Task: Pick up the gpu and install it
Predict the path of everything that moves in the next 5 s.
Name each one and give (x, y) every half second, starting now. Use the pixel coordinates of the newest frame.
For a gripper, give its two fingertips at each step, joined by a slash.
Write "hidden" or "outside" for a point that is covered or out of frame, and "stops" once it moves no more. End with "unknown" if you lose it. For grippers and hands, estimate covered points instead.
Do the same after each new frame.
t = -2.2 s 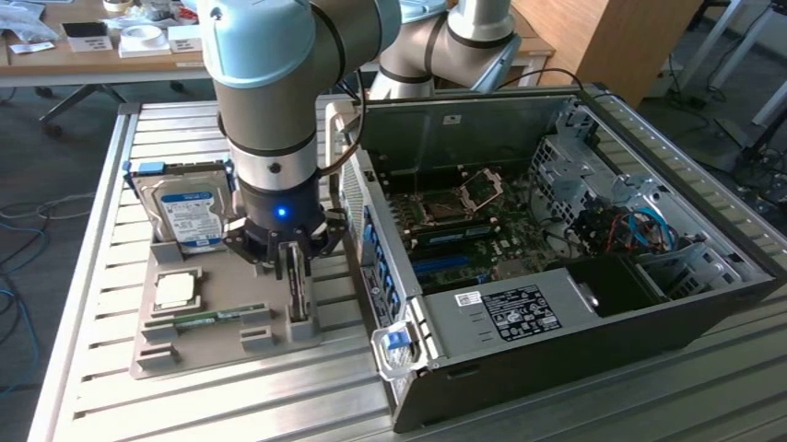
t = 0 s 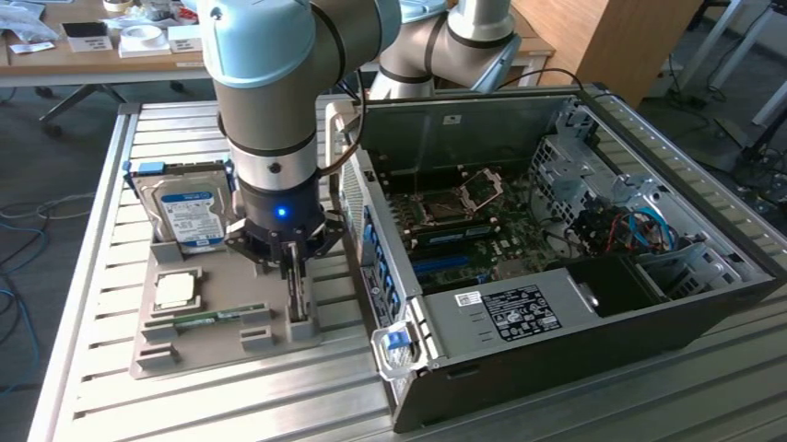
graphics card: (294, 273) (294, 273) (294, 273) (294, 271) (294, 269) (293, 263) (292, 255) (291, 245) (289, 232) (287, 218) (286, 204)
gripper: (301, 272)/(288, 273) (301, 272)/(288, 273) (301, 271)/(287, 274) (301, 271)/(287, 274) (301, 269)/(287, 271) (300, 263)/(286, 265) (299, 254)/(285, 256) (298, 244)/(283, 246) (297, 232)/(282, 234) (295, 218)/(280, 220) (294, 204)/(278, 206)

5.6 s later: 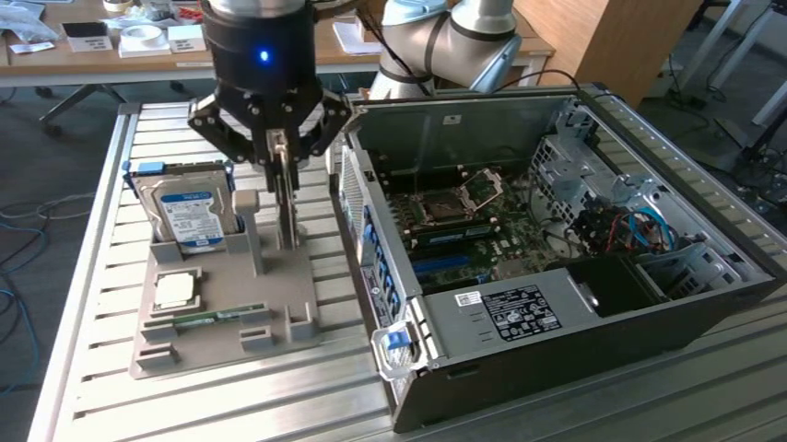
graphics card: (284, 187) (283, 180) (283, 173) (282, 166) (283, 164) (284, 163) (299, 162) (318, 159) (337, 157) (356, 155) (378, 154)
gripper: (292, 186)/(275, 188) (291, 175)/(273, 176) (290, 167)/(272, 169) (290, 163)/(272, 165) (290, 163)/(272, 165) (292, 163)/(274, 164) (302, 162)/(284, 163) (316, 160)/(299, 162) (338, 157)/(320, 159) (360, 155)/(343, 156) (381, 152)/(365, 154)

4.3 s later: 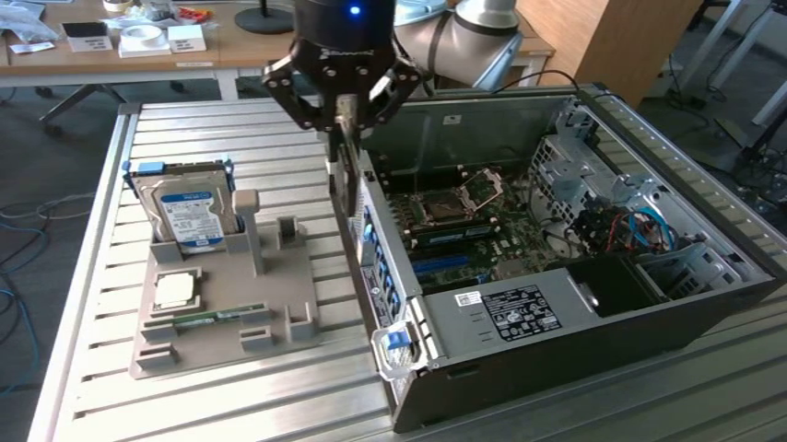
graphics card: (348, 156) (369, 154) (390, 153) (411, 152) (432, 150) (452, 148) (471, 147) (489, 146) (507, 144) (523, 141) (539, 139)
gripper: (351, 156)/(334, 157) (373, 153)/(356, 155) (394, 151)/(378, 152) (414, 148)/(399, 150) (434, 146)/(419, 147) (454, 144)/(439, 145) (472, 141)/(458, 143) (490, 139)/(477, 141) (508, 137)/(495, 139) (526, 136)/(513, 137) (542, 134)/(529, 135)

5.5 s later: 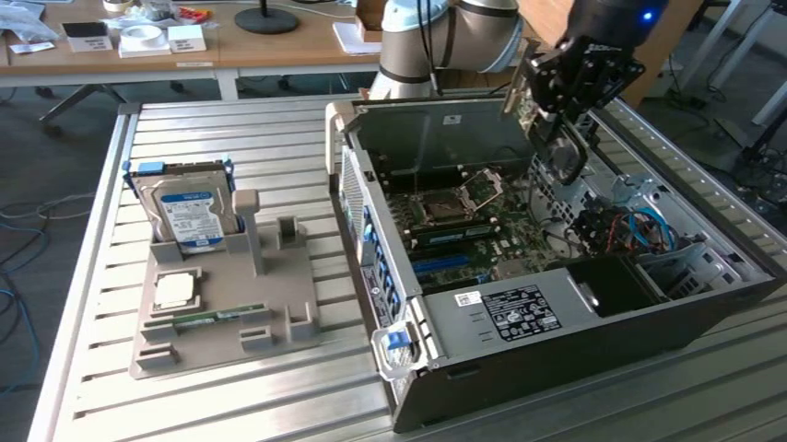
graphics card: (555, 138) (560, 137) (564, 137) (569, 136) (572, 135) (575, 135) stops
gripper: (558, 132)/(546, 133) (568, 131)/(555, 132) (568, 131)/(556, 132) (574, 130)/(562, 131) (576, 130)/(563, 131) (582, 129)/(570, 130) stops

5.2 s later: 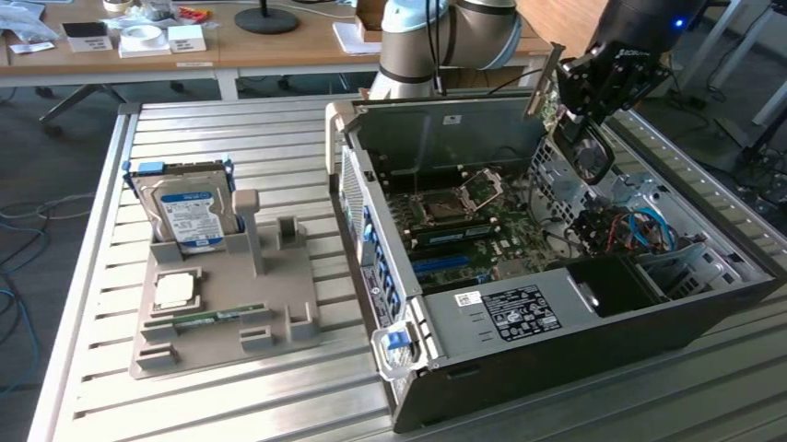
graphics card: (579, 136) (579, 136) (579, 136) (577, 136) (575, 135) (572, 133) (569, 133) (567, 133) (564, 133) stops

